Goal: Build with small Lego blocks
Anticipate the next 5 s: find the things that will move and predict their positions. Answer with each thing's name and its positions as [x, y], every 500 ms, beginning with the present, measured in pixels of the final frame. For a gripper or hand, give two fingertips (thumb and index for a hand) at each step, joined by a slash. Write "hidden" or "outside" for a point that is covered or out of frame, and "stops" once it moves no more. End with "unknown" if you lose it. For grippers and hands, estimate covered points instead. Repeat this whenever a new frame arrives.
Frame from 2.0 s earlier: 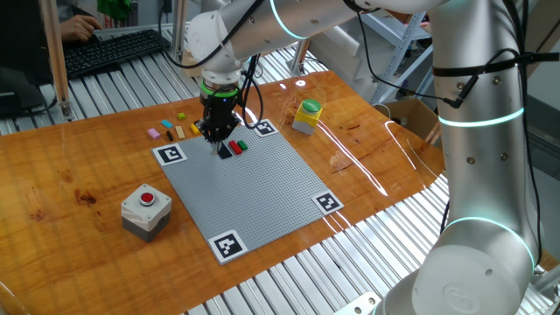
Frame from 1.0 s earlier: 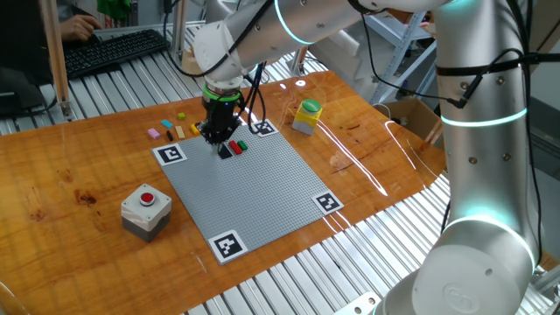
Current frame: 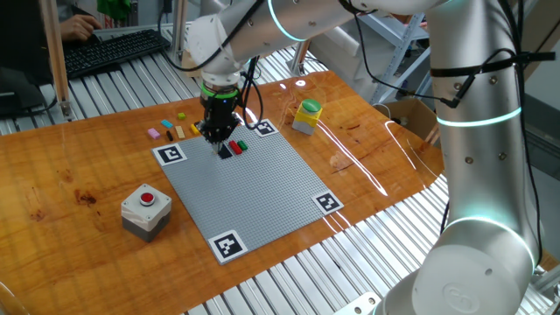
gripper: [216, 150]/[216, 150] [215, 149]/[215, 149] [216, 148]/[216, 148] [214, 144]/[214, 144] [217, 143]/[217, 143] [217, 146]/[217, 146] [216, 142]/[216, 142] [209, 135]/[215, 134] [198, 127]/[204, 126] stops

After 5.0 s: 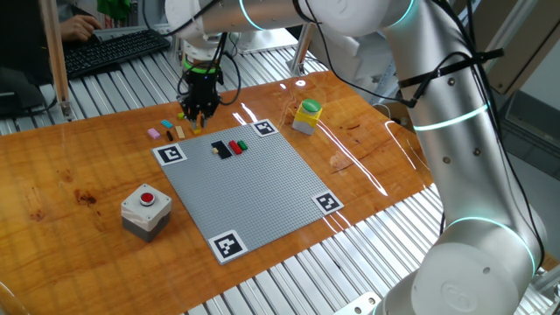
yellow Lego brick: [195, 129] [195, 129] [195, 128] [194, 133] [202, 147] [207, 153] [209, 153] stops
gripper: [194, 128]/[200, 126] [192, 129]/[198, 128] [192, 130]/[196, 129] [189, 134]/[193, 133] [199, 149]/[204, 148] [204, 154]/[208, 153] [206, 154]/[210, 153] [207, 155]/[211, 154] [207, 154]/[211, 154] [204, 155]/[215, 152] [203, 153]/[216, 150]

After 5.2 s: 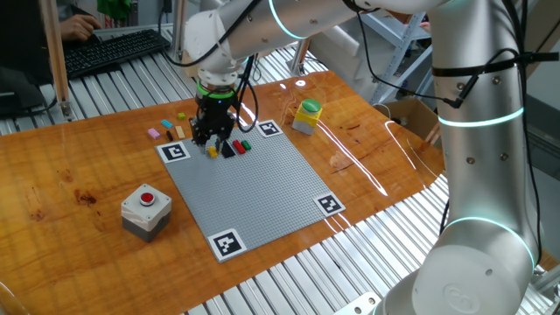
gripper: [204, 153]/[217, 150] [207, 150]/[213, 149] [212, 148]/[212, 148] [215, 149]/[215, 149] [214, 152]/[214, 152] [213, 151]/[213, 151] [215, 150]/[215, 150] [213, 149]/[213, 149] [209, 149]/[214, 148] stops

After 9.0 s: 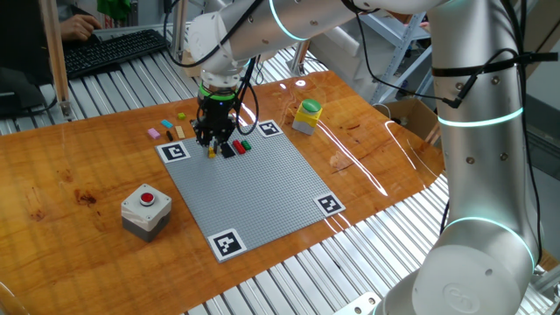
human hand: [93, 29]/[101, 27] [93, 29]/[100, 27] [93, 28]/[100, 27] [92, 28]/[100, 26] [92, 28]/[100, 26] [92, 27]/[100, 26] [92, 27]/[100, 25] [92, 27]/[99, 25] [92, 27]/[99, 25] [92, 26]/[99, 25] [105, 30]/[115, 24]
gripper: [207, 153]/[213, 152] [208, 151]/[214, 150] [212, 151]/[212, 151] [212, 152]/[212, 152] [215, 149]/[215, 149] [224, 140]/[224, 140] [237, 129]/[237, 129] [245, 123]/[245, 123] [246, 122]/[246, 122] [236, 112]/[236, 112] [227, 100]/[227, 100]

